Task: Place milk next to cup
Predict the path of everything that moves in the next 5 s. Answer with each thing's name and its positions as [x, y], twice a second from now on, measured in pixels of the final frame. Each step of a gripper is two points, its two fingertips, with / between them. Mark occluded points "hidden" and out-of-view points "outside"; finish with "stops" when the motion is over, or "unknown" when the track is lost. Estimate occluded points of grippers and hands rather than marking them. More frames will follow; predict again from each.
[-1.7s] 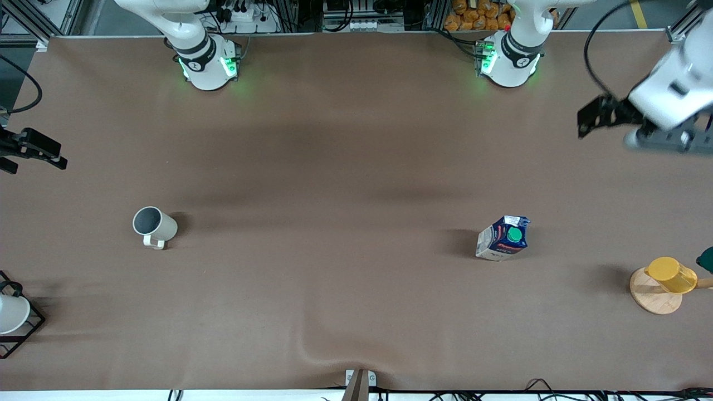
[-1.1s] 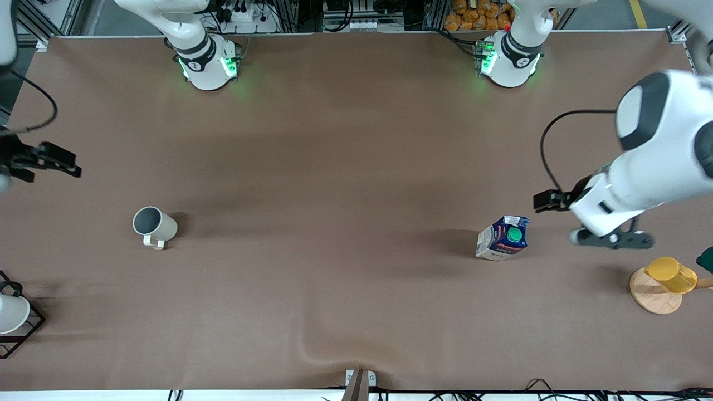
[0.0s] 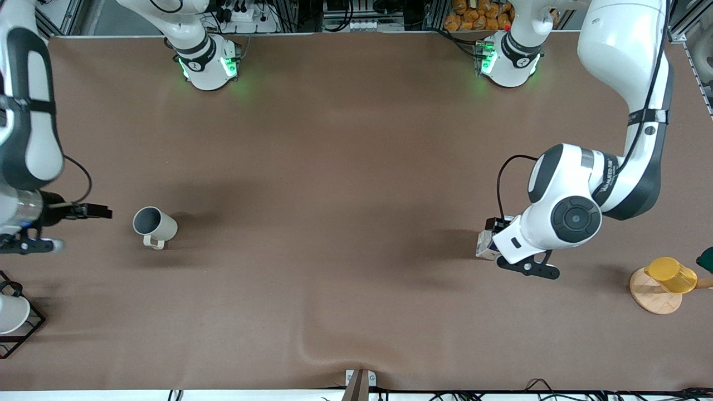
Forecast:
white mug: [155, 226] [155, 226] [155, 226] [156, 226] [166, 229] [206, 230] [274, 229] [342, 227] [350, 227] stops
blue and white milk carton: [502, 238] [503, 241] [503, 243] [504, 243] [496, 235] [474, 225] [462, 219] [451, 213] [452, 208] [453, 203] [441, 190]
robot's left gripper: [496, 230]/[531, 237] [494, 231]/[521, 237] [504, 235]/[518, 238] [512, 233]/[525, 236] [502, 223]/[516, 224] [480, 210]/[494, 210] [466, 201]/[479, 201] [456, 197]/[470, 197] [461, 194]/[475, 194] [460, 185]/[474, 185] [448, 174]/[462, 174]
robot's right gripper: [75, 215]/[108, 214] [103, 227]/[133, 225] [119, 225]/[146, 222] [136, 224]/[145, 223] [148, 227]/[150, 227] [187, 224]/[188, 224] [266, 216]/[267, 217] [335, 217]/[336, 218] [344, 217]/[346, 219] [327, 211]/[345, 224] [245, 214]/[277, 230]

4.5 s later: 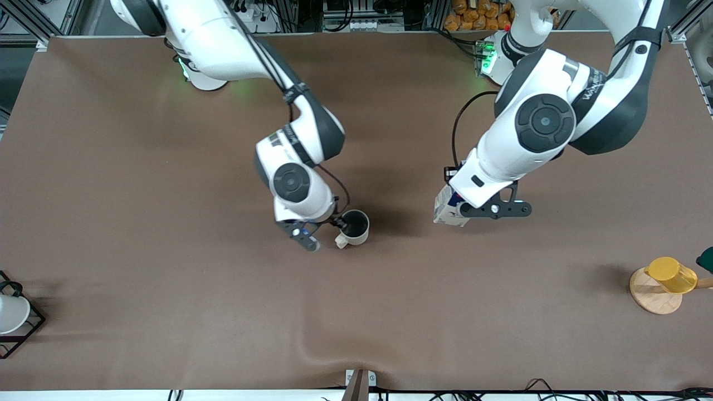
blue and white milk carton: [453, 203] [437, 188] [392, 161] [373, 168] [358, 182] stops
robot's left gripper: [459, 184]/[473, 184] [445, 172]/[459, 172] [387, 143]/[399, 142] [349, 157]/[361, 156] [351, 169]/[363, 168] [351, 175]/[362, 174] [352, 177]/[364, 176] [337, 175]/[368, 173] [351, 162]/[388, 158] [482, 223]/[521, 210] [553, 190]/[599, 182]
robot's right gripper: [323, 210]/[343, 225] [237, 215]/[270, 231] [129, 242]/[165, 248] [50, 243]/[87, 242] [14, 199]/[53, 196] [57, 171]/[96, 171] [39, 165]/[79, 166] [19, 160]/[62, 165] stops

